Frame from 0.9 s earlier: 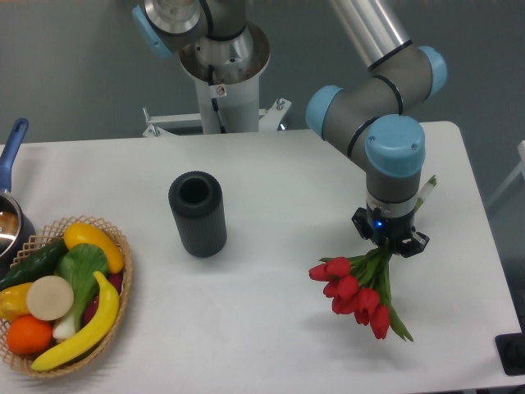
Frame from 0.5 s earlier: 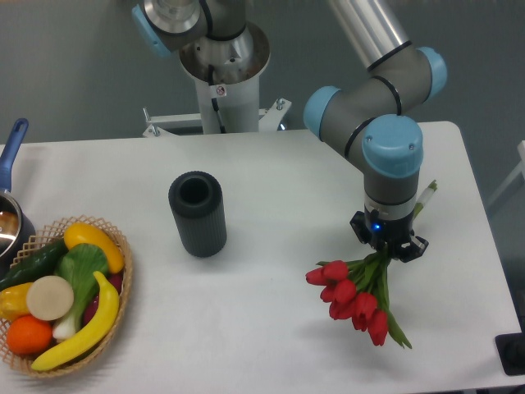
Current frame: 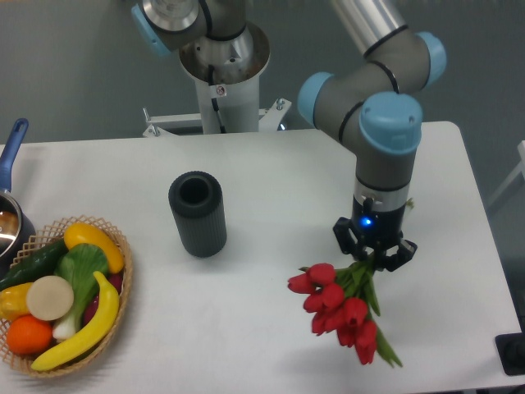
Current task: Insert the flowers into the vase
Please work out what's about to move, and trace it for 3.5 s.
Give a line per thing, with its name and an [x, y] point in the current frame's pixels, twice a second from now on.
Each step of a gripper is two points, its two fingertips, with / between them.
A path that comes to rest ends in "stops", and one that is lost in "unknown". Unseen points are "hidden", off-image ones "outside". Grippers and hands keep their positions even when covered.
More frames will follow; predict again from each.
red tulip bouquet: [349, 299] [290, 271] [253, 224] [232, 163] [211, 102] [200, 111] [195, 128] [194, 151]
gripper: [371, 271]/[371, 271] [302, 288]/[302, 288] [239, 228]/[239, 228] [214, 170]/[214, 170] [193, 152]/[193, 152] [182, 155]/[182, 155] [184, 168]/[181, 165] [184, 186]/[182, 183]

